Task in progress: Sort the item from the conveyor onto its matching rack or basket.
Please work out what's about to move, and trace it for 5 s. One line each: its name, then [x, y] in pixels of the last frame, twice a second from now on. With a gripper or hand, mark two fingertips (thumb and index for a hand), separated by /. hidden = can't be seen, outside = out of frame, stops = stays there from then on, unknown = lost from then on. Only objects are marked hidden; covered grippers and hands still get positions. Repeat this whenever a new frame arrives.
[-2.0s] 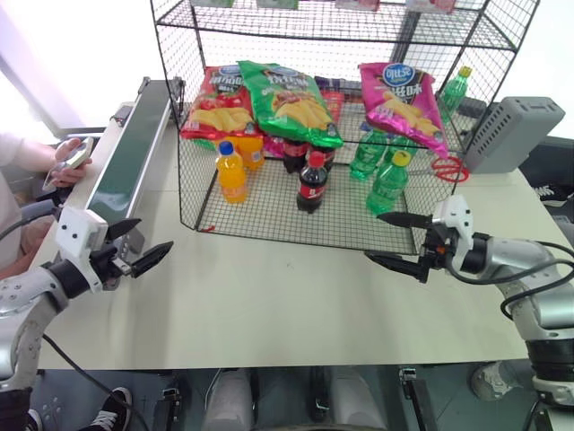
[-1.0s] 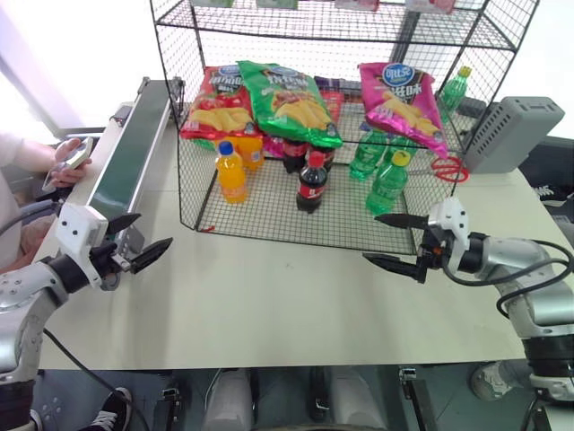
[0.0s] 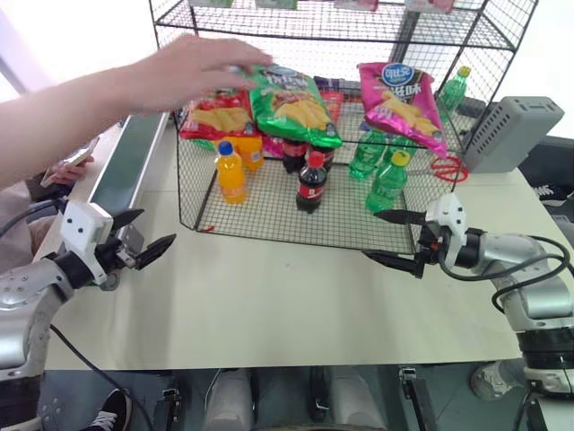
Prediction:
pink chip bag: [402, 105] [402, 105] [403, 117] [193, 111] [42, 78] [115, 74] [140, 89] [142, 109] [126, 134] [110, 166] [94, 199]
left gripper: [144, 210]/[177, 234] [148, 215]/[179, 238] [149, 213]/[179, 238] [149, 214]/[180, 238] [150, 216]/[181, 239] [156, 215]/[186, 238] [153, 212]/[184, 237] [136, 218]/[168, 245] [94, 234]/[132, 266] [61, 244]/[98, 279] [28, 254]/[63, 292]
right gripper: [373, 214]/[361, 251] [373, 215]/[361, 251] [373, 214]/[361, 251] [371, 213]/[360, 251] [368, 213]/[357, 252] [365, 212]/[355, 251] [363, 213]/[353, 252] [347, 216]/[338, 256] [311, 221]/[305, 262] [305, 219]/[300, 263] [298, 217]/[296, 263]
hand on the left: [81, 140]/[93, 159] outside outside [83, 130]/[97, 150] [81, 130]/[96, 151] [74, 131]/[91, 154] [74, 134]/[90, 154] stops
hand on the right: [255, 84]/[272, 60] [375, 79]/[394, 61] [362, 91]/[375, 83] [229, 56]/[244, 66] outside [106, 56]/[117, 41] [151, 85]/[163, 77] [166, 91]/[180, 87] outside outside outside

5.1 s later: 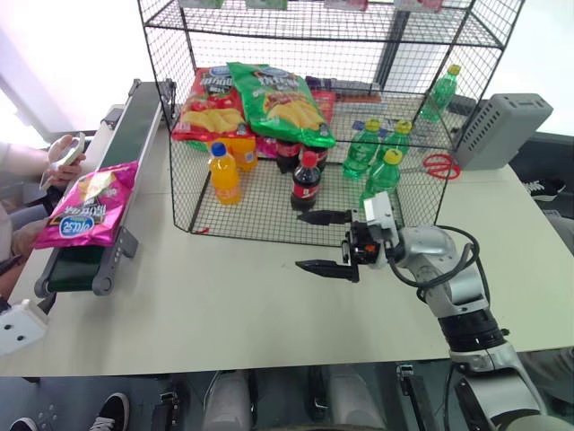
pink chip bag: [91, 206] [83, 212] [77, 210] [127, 226] [221, 248] [268, 243] [298, 234] [328, 225] [403, 142] [401, 119] [394, 89]
left gripper: [22, 256]/[56, 295] [37, 246]/[60, 271] [50, 232]/[61, 243] [118, 237]/[125, 241] [206, 252]/[215, 258] [232, 247]/[241, 255] [226, 239]/[235, 254] [220, 231]/[228, 252] [222, 208]/[236, 230] [227, 199]/[244, 224] [233, 192]/[251, 224]
right gripper: [297, 216]/[295, 263] [298, 216]/[296, 262] [300, 215]/[297, 261] [306, 228]/[307, 269] [322, 248]/[331, 286] [339, 252]/[346, 287] [352, 257]/[354, 279] [366, 262]/[361, 271] [421, 188]/[416, 195] [432, 149]/[428, 154] [436, 108]/[429, 119]

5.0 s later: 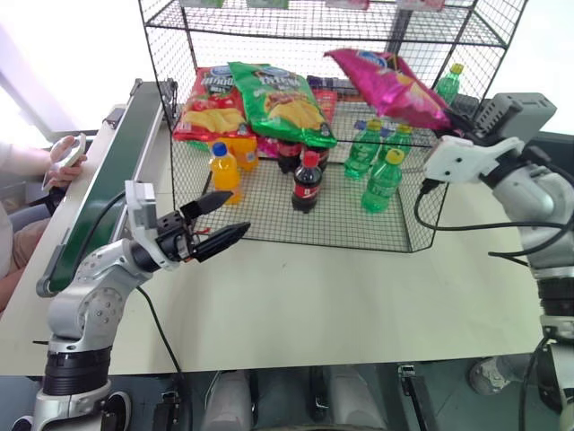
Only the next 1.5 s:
pink chip bag: [394, 89] [386, 91] [381, 101] [387, 102]
left gripper: [233, 192]/[251, 224] [233, 194]/[252, 224] [230, 197]/[250, 226] [199, 204]/[224, 230]
right gripper: [436, 108]/[429, 119] [431, 106]/[419, 124] [432, 94]/[394, 143] [398, 156]/[375, 199]

